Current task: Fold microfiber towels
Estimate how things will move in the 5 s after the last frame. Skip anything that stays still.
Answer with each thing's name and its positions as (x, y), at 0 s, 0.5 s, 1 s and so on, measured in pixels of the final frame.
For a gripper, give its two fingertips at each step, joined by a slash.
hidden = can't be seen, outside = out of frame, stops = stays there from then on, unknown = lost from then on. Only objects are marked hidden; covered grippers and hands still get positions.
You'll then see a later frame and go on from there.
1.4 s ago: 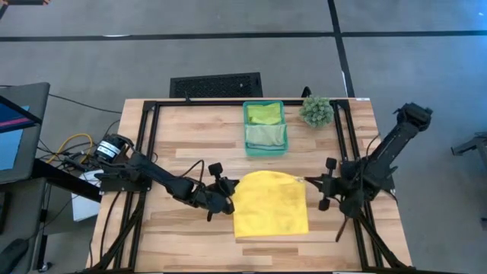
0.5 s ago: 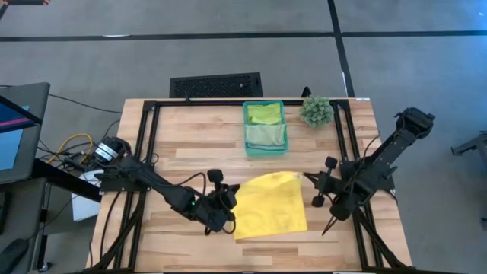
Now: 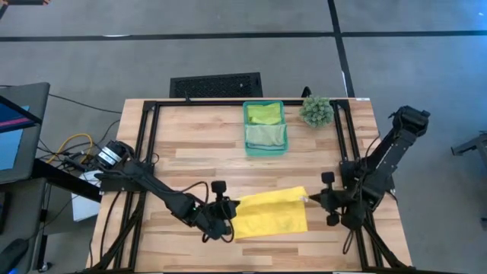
yellow microfiber towel: (269, 212) (268, 212) (267, 211) (266, 210) (265, 212) (265, 214) (264, 215) (265, 217) (265, 214) (266, 205) (264, 202)
robot's left gripper: (240, 201)/(240, 201) (244, 213)/(244, 213) (237, 199)/(237, 199) (237, 185)/(237, 185) (236, 212)/(236, 212) (238, 210)/(238, 210) (235, 219)/(235, 219) (236, 225)/(236, 225) (238, 214)/(238, 214) (232, 172)/(232, 172) (227, 196)/(227, 196)
robot's right gripper: (309, 197)/(309, 197) (310, 213)/(310, 212) (302, 202)/(302, 202) (299, 188)/(299, 188) (303, 207)/(303, 206) (301, 212)/(301, 212) (302, 216)/(302, 216) (305, 223)/(305, 223) (298, 215)/(298, 215) (291, 162)/(291, 162) (295, 194)/(295, 193)

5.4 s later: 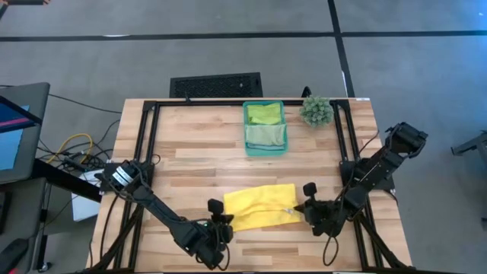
yellow microfiber towel: (262, 207) (262, 211) (263, 212) (263, 212) (265, 213) (266, 214) (268, 215) (269, 216) stops
robot's left gripper: (233, 215)/(233, 215) (232, 218)/(232, 219) (232, 223)/(232, 224) (232, 222)/(232, 224) (233, 223)/(233, 229) (238, 217)/(238, 217) (237, 226)/(237, 226) (241, 230)/(241, 230) (250, 228)/(250, 228) (258, 235)/(258, 235) (256, 234)/(256, 234)
robot's right gripper: (295, 208)/(295, 208) (298, 213)/(298, 213) (302, 222)/(302, 221) (301, 224)/(301, 222) (308, 234)/(304, 226) (295, 216)/(295, 216) (301, 222)/(301, 221) (300, 229)/(300, 229) (295, 230)/(295, 230) (292, 234)/(292, 234) (295, 235)/(295, 234)

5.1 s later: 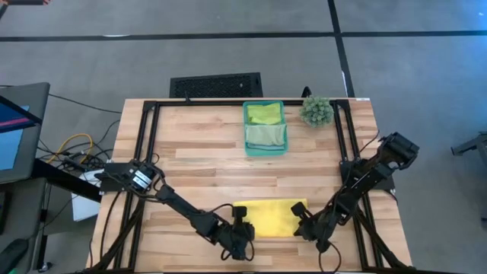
yellow microfiber towel: (270, 218) (270, 218) (270, 218) (271, 217) (271, 217) (270, 216) (267, 215) (268, 212) (267, 211) (270, 208) (272, 205)
robot's left gripper: (252, 232)/(252, 232) (247, 235)/(247, 235) (240, 236)/(240, 236) (238, 231)/(238, 231) (253, 223)/(253, 223) (234, 206)/(234, 206) (237, 212)/(237, 212) (235, 219)/(235, 219) (238, 209)/(238, 209) (238, 221)/(238, 221) (254, 222)/(254, 222)
robot's right gripper: (295, 235)/(295, 234) (305, 234)/(304, 234) (308, 232)/(307, 231) (306, 228)/(305, 227) (299, 214)/(298, 213) (296, 202)/(296, 201) (296, 204)/(296, 203) (295, 188)/(295, 187) (292, 204)/(292, 203) (293, 195)/(294, 194) (294, 192)/(294, 191)

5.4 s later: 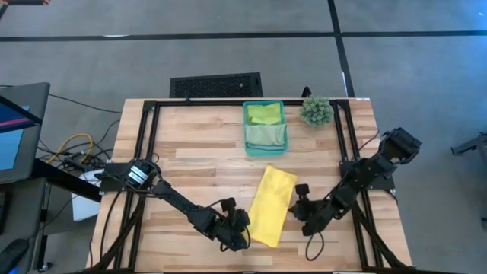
yellow microfiber towel: (272, 205) (271, 205) (271, 205) (272, 205) (274, 205) (273, 206) (272, 206) (272, 206) (273, 206) (275, 208) (283, 218)
robot's left gripper: (247, 221)/(247, 221) (253, 233)/(253, 233) (246, 233)/(246, 233) (248, 233)/(248, 233) (262, 235)/(262, 235) (259, 240)/(259, 240) (269, 235)/(269, 235) (262, 230)/(262, 230) (266, 235)/(266, 235) (272, 237)/(272, 237) (269, 238)/(269, 238)
robot's right gripper: (288, 210)/(288, 210) (291, 197)/(291, 196) (283, 225)/(282, 224) (286, 228)/(285, 227) (289, 238)/(289, 238) (295, 237)/(295, 236) (290, 248)/(288, 246) (282, 245)/(276, 235) (285, 236)/(283, 233) (290, 239)/(289, 238) (299, 250)/(298, 249)

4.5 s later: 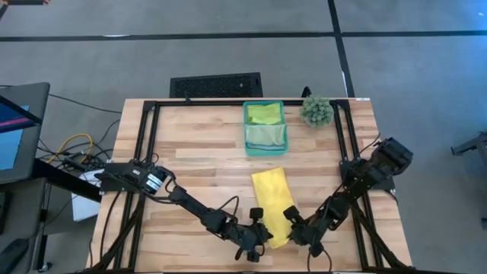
yellow microfiber towel: (275, 208) (283, 218) (289, 228) (286, 225) (282, 218) (279, 215) (278, 215) (278, 214) (278, 212) stops
robot's left gripper: (272, 237)/(272, 237) (269, 238)/(269, 238) (274, 225)/(274, 225) (274, 227)/(274, 227) (277, 235)/(277, 235) (275, 233)/(275, 233) (262, 219)/(262, 219) (259, 216)/(259, 216) (259, 216)/(259, 216) (263, 217)/(263, 217) (268, 216)/(268, 216)
robot's right gripper: (290, 239)/(289, 238) (299, 250)/(298, 249) (308, 259)/(307, 258) (304, 255)/(304, 254) (291, 233)/(291, 232) (285, 213)/(284, 212) (280, 206)/(280, 205) (277, 201)/(277, 200) (273, 199)/(273, 198) (275, 197)/(274, 191) (293, 220)/(289, 214)

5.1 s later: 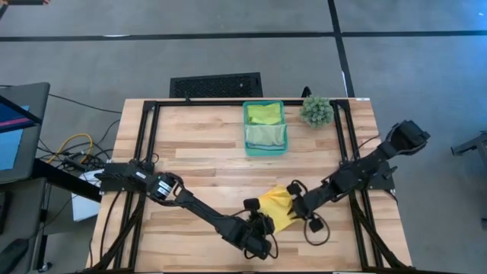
robot's left gripper: (268, 216)/(268, 216) (266, 218)/(266, 218) (269, 217)/(269, 217) (266, 218)/(266, 218) (260, 204)/(260, 204) (245, 196)/(245, 196) (265, 210)/(265, 210) (255, 210)/(255, 210) (255, 205)/(255, 205) (256, 200)/(256, 200) (250, 200)/(250, 200)
robot's right gripper: (291, 220)/(288, 215) (280, 182)/(280, 180) (288, 213)/(287, 212) (278, 185)/(278, 184) (287, 205)/(286, 204) (288, 213)/(288, 212) (278, 195)/(277, 194) (279, 200)/(279, 199) (281, 206)/(281, 204) (277, 204)/(276, 201) (283, 205)/(282, 202)

